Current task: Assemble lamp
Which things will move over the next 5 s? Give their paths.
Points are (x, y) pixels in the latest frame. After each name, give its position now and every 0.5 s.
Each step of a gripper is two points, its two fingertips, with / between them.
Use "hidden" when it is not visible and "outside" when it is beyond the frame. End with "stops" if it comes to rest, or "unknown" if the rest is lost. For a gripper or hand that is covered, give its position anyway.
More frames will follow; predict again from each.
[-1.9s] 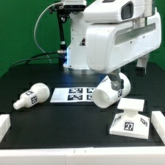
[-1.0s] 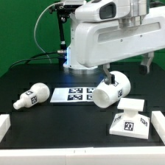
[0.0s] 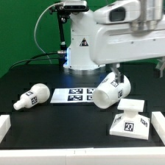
white square lamp base: (130, 120) (130, 120) (130, 120) (130, 120) (130, 120) (130, 120) (130, 120) (132, 122) (136, 125) (141, 128) (142, 131)
gripper: (120, 82)/(151, 77) (115, 83)/(146, 80) (118, 88)/(150, 87) (121, 89)/(151, 90) (112, 92)/(143, 94) (114, 102)/(145, 104) (117, 108)/(148, 110) (120, 108)/(144, 109) (123, 115)/(147, 113) (128, 119)/(152, 116) (128, 122)/(155, 119)

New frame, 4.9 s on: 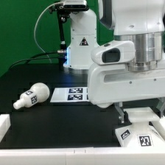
white square lamp base: (141, 131) (144, 133) (145, 135) stops
gripper: (127, 120)/(153, 117) (132, 125)/(158, 123) (131, 126)/(161, 123) (119, 104)/(154, 101) (110, 96)/(144, 92) (94, 77)/(120, 71) (93, 74)/(110, 67) (76, 70)/(79, 64) (70, 69)/(64, 63) (61, 70)/(45, 67) (56, 74)/(38, 71)

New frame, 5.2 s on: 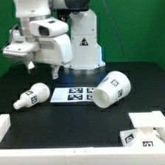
white lamp bulb: (34, 96) (34, 96) (34, 96) (33, 95) (30, 93) (30, 86) (44, 84) (45, 85) (50, 87) (52, 89) (54, 93)
gripper: (50, 78)/(32, 75) (44, 88)/(27, 83) (46, 96)/(30, 89) (43, 95)/(30, 89) (40, 92)/(29, 85) (38, 90)/(41, 80) (41, 90)/(53, 81) (38, 89)/(56, 83) (39, 92)/(59, 89) (40, 92)/(60, 90) (44, 97)/(63, 96)

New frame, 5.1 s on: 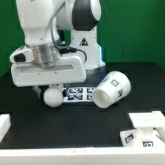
white lamp bulb: (54, 94) (55, 92) (54, 92) (60, 92) (64, 92) (67, 91) (68, 91) (69, 91) (70, 91) (67, 91) (65, 91)
gripper: (43, 97)/(62, 96) (41, 98)/(64, 96) (41, 98)/(65, 96) (39, 94)/(63, 92) (49, 93)/(72, 89) (58, 94)/(81, 90) (58, 93)/(81, 88) (58, 93)/(81, 88) (59, 91)/(82, 90) (59, 91)/(82, 90) (55, 92)/(79, 91)

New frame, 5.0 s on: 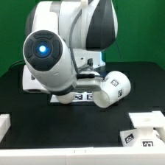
white lamp bulb: (65, 91) (73, 90) (72, 90) (72, 90) (72, 90) (71, 91) (67, 91) (68, 90) (68, 89) (66, 89) (62, 89)
white lamp shade: (112, 89) (112, 89) (112, 89) (112, 89) (112, 89) (111, 89) (109, 88) stops
gripper: (55, 92)/(79, 91) (60, 93)/(84, 92) (60, 91)/(83, 88) (60, 92)/(84, 89) (62, 93)/(85, 89) (60, 93)/(84, 89) (55, 94)/(78, 89) (58, 92)/(75, 89) (63, 89)/(71, 88) (66, 81)/(66, 81) (66, 82)/(69, 82)

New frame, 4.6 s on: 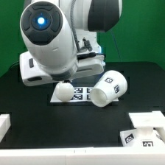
white lamp bulb: (65, 89) (62, 89) (59, 90) (57, 90) (56, 90) (54, 90) (51, 90) (47, 90) (48, 90) stops
gripper: (66, 81)/(67, 81) (62, 85)/(70, 84) (48, 89)/(71, 85) (50, 89)/(74, 88) (41, 92)/(65, 89) (41, 92)/(64, 89) (32, 93)/(55, 92) (22, 97)/(46, 96) (23, 95)/(47, 95) (36, 87)/(59, 87) (36, 88)/(59, 89)

